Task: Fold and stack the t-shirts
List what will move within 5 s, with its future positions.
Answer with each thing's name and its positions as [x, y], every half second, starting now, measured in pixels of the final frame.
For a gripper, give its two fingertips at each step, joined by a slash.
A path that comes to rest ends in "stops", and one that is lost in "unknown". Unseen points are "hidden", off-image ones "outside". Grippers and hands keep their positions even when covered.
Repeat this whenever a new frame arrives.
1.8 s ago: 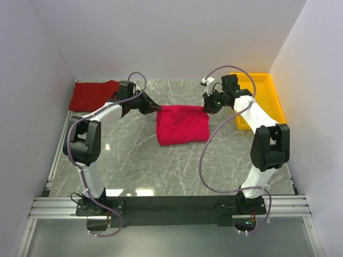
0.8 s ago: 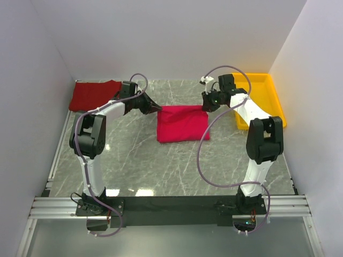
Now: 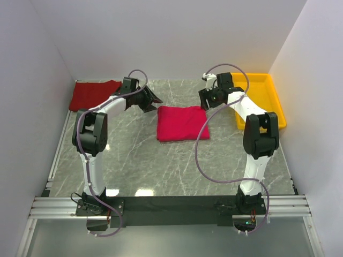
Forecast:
robot's left gripper: [157, 108]/[162, 102] [158, 101]/[162, 98] [162, 111]/[164, 110] [160, 109]/[163, 108] [161, 112]/[164, 111] [164, 113]/[164, 113] [158, 110]/[158, 110] [158, 111]/[158, 111] [157, 113]/[157, 113] [154, 109]/[159, 105] [155, 107]/[159, 104]
robot's right gripper: [202, 108]/[210, 104] [202, 105]/[204, 104] [200, 110]/[200, 109] [200, 110]/[200, 110] [200, 111]/[200, 111] [200, 111]/[200, 111] [200, 112]/[201, 112] [197, 111]/[197, 111] [203, 104]/[203, 104] [205, 106]/[205, 106] [204, 115]/[204, 115]

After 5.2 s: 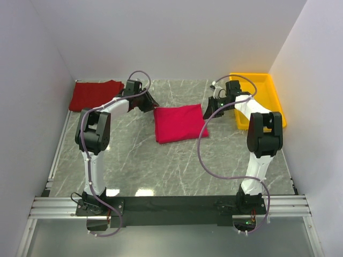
robot's left gripper: [155, 108]/[159, 105] [157, 111]/[160, 108] [159, 110]/[159, 110] [158, 110]/[158, 110] [156, 110]/[156, 110] [146, 103]/[152, 98] [163, 117]/[167, 114] [172, 131]/[175, 128] [171, 133]/[174, 129] [155, 112]/[165, 106] [161, 147]/[167, 136]
robot's right gripper: [203, 118]/[203, 118] [200, 122]/[200, 122] [200, 129]/[200, 129] [202, 132]/[202, 132] [203, 135]/[203, 135] [202, 127]/[202, 127] [188, 131]/[188, 131] [190, 133]/[190, 133] [194, 134]/[194, 134] [204, 113]/[205, 113] [211, 119]/[220, 113]

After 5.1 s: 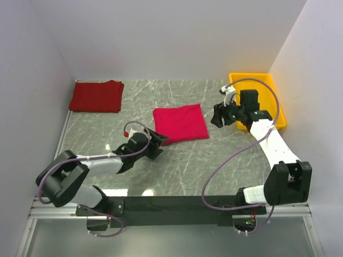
bright pink t-shirt: [180, 124] [180, 124] [180, 124] [177, 123] [173, 122] [170, 121] [162, 129] [160, 132] stops
robot's left gripper: [162, 149]/[168, 137] [167, 147]/[169, 134] [169, 144]/[171, 135] [168, 138]/[168, 138] [161, 135]/[161, 135] [155, 120]/[155, 120] [150, 132]/[150, 132] [147, 148]/[149, 144] [131, 147]/[138, 137] [133, 161]/[138, 149] [139, 154]/[141, 140]
robot's right gripper: [211, 121]/[221, 116] [214, 119]/[224, 114] [214, 118]/[224, 114] [217, 118]/[227, 113] [217, 120]/[227, 115] [217, 120]/[227, 115] [217, 120]/[227, 116] [216, 121]/[226, 116] stops

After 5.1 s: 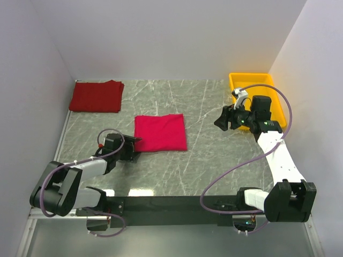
bright pink t-shirt: [160, 133] [161, 132] [161, 131] [159, 130] [149, 117] [137, 105] [127, 94] [118, 85] [107, 83] [103, 91] [100, 92]
robot's left gripper: [140, 152]/[141, 139] [139, 147]/[141, 137] [142, 142]/[142, 139] [138, 129]/[138, 129] [133, 104]/[133, 104] [126, 95]/[126, 95] [113, 81]/[113, 81] [110, 70]/[110, 70] [93, 67]/[93, 67] [89, 84]/[89, 84] [81, 93]/[81, 93]

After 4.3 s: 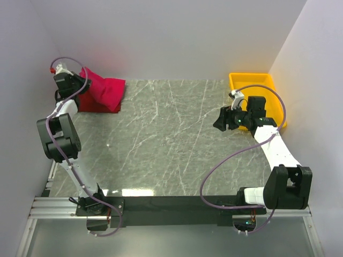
bright pink t-shirt: [104, 90] [101, 92] [98, 93] [98, 94] [98, 94] [98, 94] [98, 94] [98, 93] [98, 94] stops
robot's left gripper: [91, 81]/[91, 81] [82, 91]/[82, 91] [77, 102]/[82, 96] [73, 96]/[80, 87] [106, 110]/[110, 101] [108, 103]/[111, 97] [111, 100]/[111, 100] [111, 93]/[111, 93] [114, 106]/[114, 102] [96, 110]/[101, 101] [79, 121]/[81, 112]

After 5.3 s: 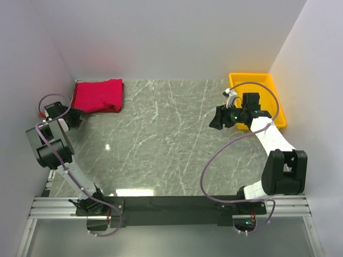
robot's left gripper: [81, 119]/[83, 111] [81, 112]/[81, 108] [77, 104]/[77, 104] [68, 98]/[69, 96] [63, 104]/[67, 98] [68, 90]/[68, 90] [80, 95]/[80, 95] [81, 102]/[81, 102] [80, 96]/[80, 95] [96, 99]/[97, 98] [98, 102]/[99, 101]

